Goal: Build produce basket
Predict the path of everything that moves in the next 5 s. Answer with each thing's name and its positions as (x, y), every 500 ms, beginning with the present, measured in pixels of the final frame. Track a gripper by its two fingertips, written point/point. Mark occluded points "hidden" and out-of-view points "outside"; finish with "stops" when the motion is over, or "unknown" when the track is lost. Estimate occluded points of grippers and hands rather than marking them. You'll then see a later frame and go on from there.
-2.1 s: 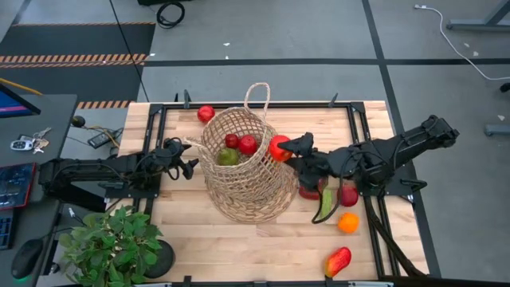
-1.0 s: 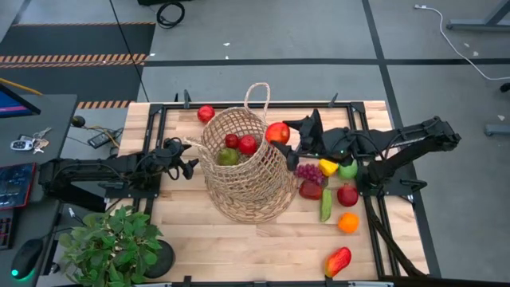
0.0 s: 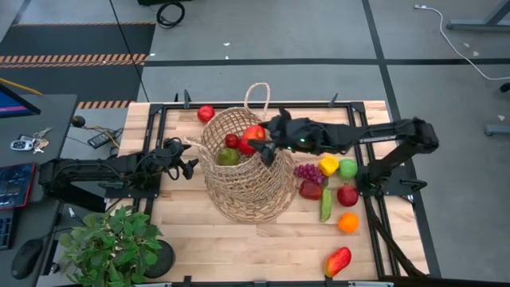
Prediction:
red-orange apple: (254, 136) (233, 139) (228, 140) (231, 144) (238, 152) (247, 162) (244, 165) (240, 167) stops
robot's right gripper: (248, 144)/(257, 126) (228, 149)/(236, 130) (220, 144)/(227, 127) (219, 148)/(223, 131) (240, 162)/(244, 146) (247, 174)/(247, 157) (244, 172)/(245, 154) (231, 155)/(233, 135) (236, 144)/(242, 121) (265, 160)/(272, 136) (289, 188)/(296, 164)

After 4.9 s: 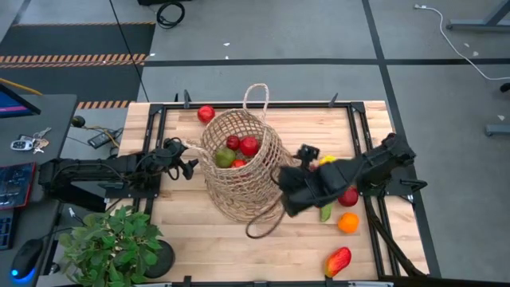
red-yellow mango: (338, 261) (338, 261) (338, 261) (338, 261) (338, 261) (338, 261) (338, 261) (338, 261) (337, 261) (332, 259) (329, 256)
robot's right gripper: (285, 181)/(292, 157) (290, 198)/(299, 174) (295, 211)/(304, 191) (305, 221)/(313, 201) (317, 262)/(319, 239) (326, 264)/(320, 240) (343, 268)/(329, 249) (351, 268)/(336, 252) (346, 267)/(333, 251) (340, 262)/(327, 246) (337, 259)/(327, 244)

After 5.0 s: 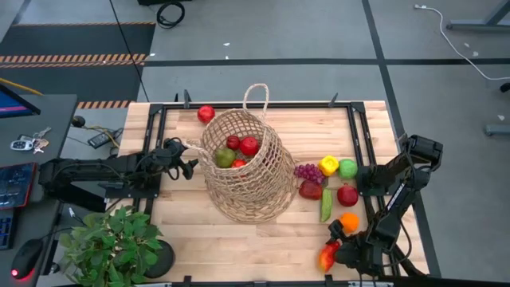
red-yellow mango: (329, 256) (324, 254) (315, 249) (310, 229) (306, 199) (301, 177) (304, 163) (314, 163) (320, 169) (308, 174) (274, 164)
robot's right gripper: (337, 259)/(327, 244) (331, 258)/(323, 242) (319, 259)/(314, 240) (317, 241)/(313, 220) (311, 194)/(305, 185) (306, 183)/(300, 172) (309, 163)/(311, 144) (320, 158)/(326, 140) (327, 186)/(329, 168) (319, 182)/(322, 165) (276, 181)/(280, 164)

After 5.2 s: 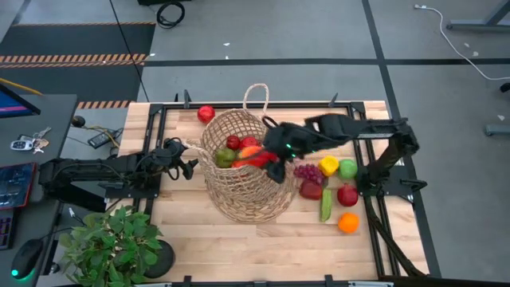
red-orange apple: (239, 167) (239, 167) (239, 167) (239, 167) (239, 168) (237, 175) stops
red-yellow mango: (256, 157) (233, 143) (230, 143) (226, 144) (230, 152) (236, 159) (242, 160) stops
robot's right gripper: (261, 168)/(266, 152) (237, 152)/(244, 138) (225, 148)/(232, 135) (227, 151)/(231, 138) (234, 160)/(236, 147) (242, 167)/(243, 152) (245, 161)/(248, 142) (243, 133)/(251, 114) (275, 139)/(282, 118) (294, 163)/(298, 141) (306, 181)/(310, 162)

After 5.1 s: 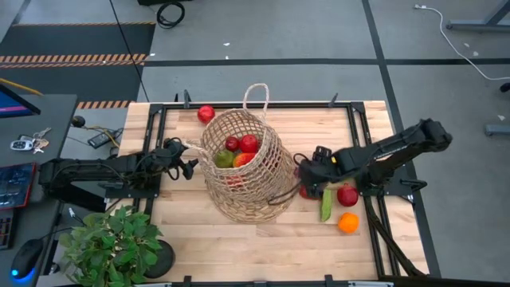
dark red apple: (311, 190) (311, 190) (311, 190) (311, 190) (311, 190) (310, 190) (310, 190) (309, 191) (307, 197) (304, 202) (299, 210)
robot's right gripper: (305, 184)/(310, 165) (300, 197)/(305, 177) (306, 210)/(309, 189) (317, 211)/(319, 190) (315, 199)/(320, 179) (312, 198)/(317, 180) (306, 197)/(311, 179) (306, 198)/(310, 181) (303, 206)/(305, 188) (302, 208)/(303, 190) (298, 216)/(296, 197)

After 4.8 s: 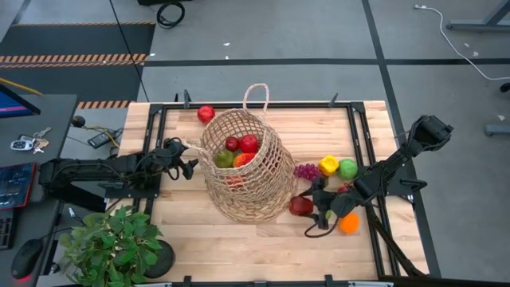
dark red apple: (301, 206) (297, 207) (294, 203) (294, 206) (292, 201) (290, 189) (290, 184) (289, 189) (289, 194) (290, 195) (287, 192)
robot's right gripper: (299, 214)/(299, 196) (297, 225)/(292, 204) (301, 211)/(293, 191) (302, 218)/(294, 195) (292, 213)/(290, 192) (288, 193)/(291, 176) (287, 194)/(291, 174) (288, 194)/(290, 176) (290, 202)/(287, 193) (291, 203)/(287, 190) (289, 201)/(286, 181)

